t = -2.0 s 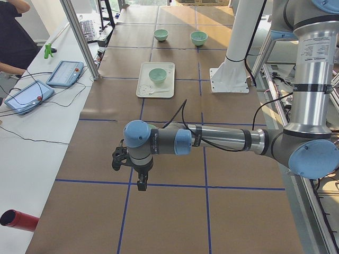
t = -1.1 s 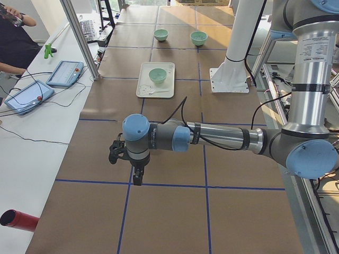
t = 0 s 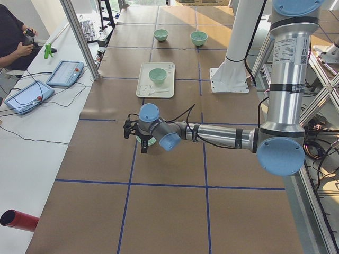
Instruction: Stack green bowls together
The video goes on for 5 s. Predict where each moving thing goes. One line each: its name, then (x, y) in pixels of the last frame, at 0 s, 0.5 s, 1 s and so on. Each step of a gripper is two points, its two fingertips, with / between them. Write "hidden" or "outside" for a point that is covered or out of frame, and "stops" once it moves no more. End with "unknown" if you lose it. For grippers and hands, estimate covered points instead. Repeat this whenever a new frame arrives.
green bowl: (147, 136) (147, 136) (147, 134) (148, 133) (146, 123) (142, 108) (138, 98) (137, 93) (140, 85) (146, 75) (150, 73)
green bowl: (161, 35) (161, 35) (161, 35) (161, 35) (161, 35) (161, 35) (161, 35) (162, 35) (161, 34) (158, 31) (156, 30)
robot's left gripper: (143, 151)/(145, 136) (147, 151)/(147, 137) (146, 150)/(147, 139) (147, 145)/(147, 144) (149, 133)/(149, 133) (143, 114)/(143, 113) (142, 109)/(142, 109) (141, 105)/(140, 105) (140, 93)/(140, 92) (148, 82)/(148, 82) (156, 79)/(156, 79)
robot's right gripper: (167, 5)/(167, 2) (167, 5)/(167, 2) (166, 5)/(166, 1) (163, 7)/(163, 4) (160, 18)/(161, 14) (161, 28)/(162, 24) (162, 33)/(163, 29) (162, 33)/(162, 32) (161, 32)/(161, 31) (158, 29)/(159, 29) (156, 28)/(156, 28)

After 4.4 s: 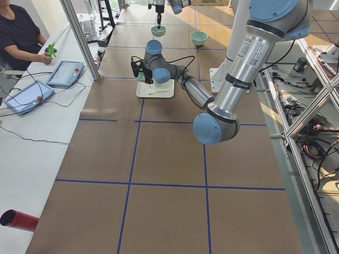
green bowl: (146, 76) (149, 73) (153, 71) (156, 71) (157, 73) stops
robot's left gripper: (147, 83)/(147, 82) (155, 80)/(155, 79) (158, 77)/(157, 77) (159, 77)/(159, 76) (159, 80)/(158, 75) (158, 78)/(156, 68) (148, 79)/(148, 69) (140, 86)/(141, 75) (133, 92)/(136, 82) stops
robot's right gripper: (159, 29)/(159, 29) (156, 28)/(156, 28) (155, 28)/(155, 28) (155, 28)/(155, 27) (155, 28)/(155, 28) (153, 30)/(153, 30) (153, 42)/(153, 42) (157, 56)/(157, 55) (160, 63)/(160, 63) stops

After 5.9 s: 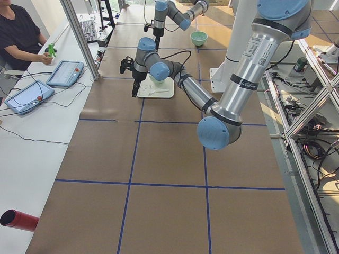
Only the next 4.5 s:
robot's left gripper: (134, 97)/(137, 87) (127, 113)/(134, 101) (128, 135)/(135, 122) (135, 159)/(142, 143) (146, 173)/(151, 156) (149, 180)/(153, 162) stops
robot's right gripper: (156, 53)/(157, 48) (158, 37)/(157, 32) (161, 20)/(159, 15) (167, 9)/(166, 5) (168, 7)/(167, 3) stops

